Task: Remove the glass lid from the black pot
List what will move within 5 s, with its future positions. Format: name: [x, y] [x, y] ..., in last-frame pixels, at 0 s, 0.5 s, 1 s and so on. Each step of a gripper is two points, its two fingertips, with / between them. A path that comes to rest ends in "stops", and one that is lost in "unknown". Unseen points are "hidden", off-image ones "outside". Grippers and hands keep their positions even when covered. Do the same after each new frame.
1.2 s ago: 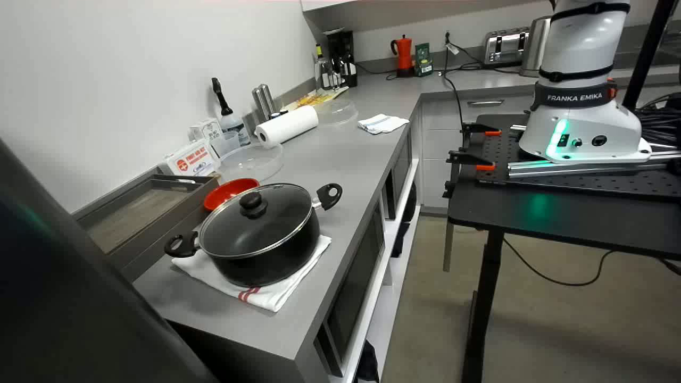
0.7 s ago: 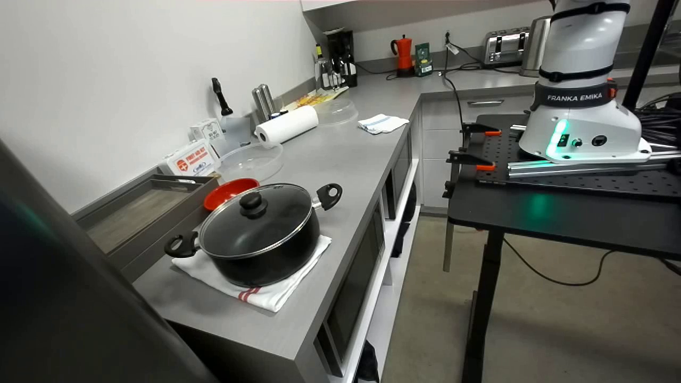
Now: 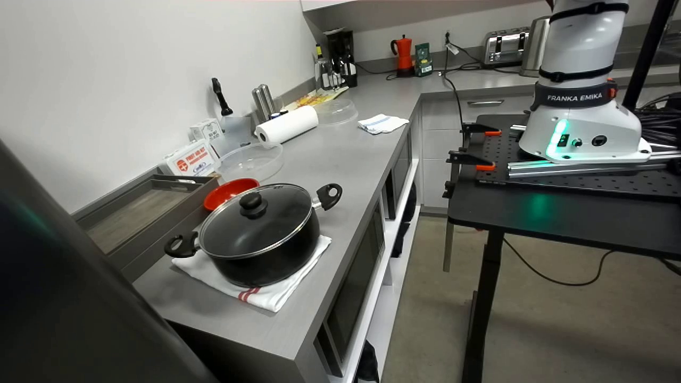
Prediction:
gripper: outside [397, 13]/[399, 18] [359, 39]/[367, 47] [324, 70]/[336, 79] [297, 104]/[310, 113] [282, 140]/[295, 150] [273, 169]/[289, 179] [259, 182]/[277, 194] [244, 187]/[259, 199] [243, 193]/[256, 205] [244, 200]/[252, 206]

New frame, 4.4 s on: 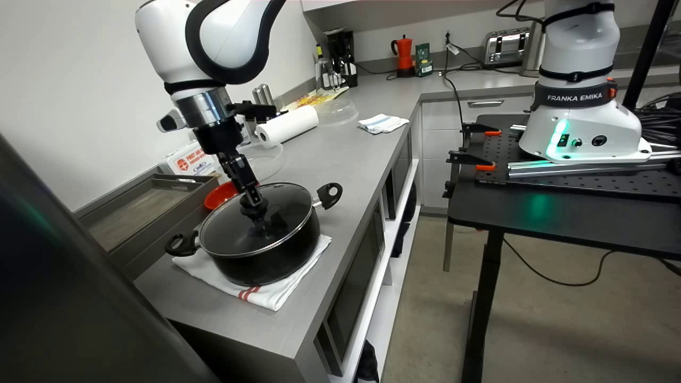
glass lid with black knob: [255, 219] [254, 218] [253, 217] [248, 208] [242, 181] [255, 150] [280, 128] [304, 119] [322, 123] [331, 143] [337, 156]
gripper: [243, 192]/[257, 204] [244, 198]/[253, 206] [244, 200]/[251, 206] [236, 190]/[244, 197] [229, 162]/[236, 169] [246, 133]/[250, 139] [272, 112]/[274, 117] [301, 104]/[301, 107] [320, 111]/[318, 113] [328, 133]/[327, 136] [335, 147]/[334, 152]

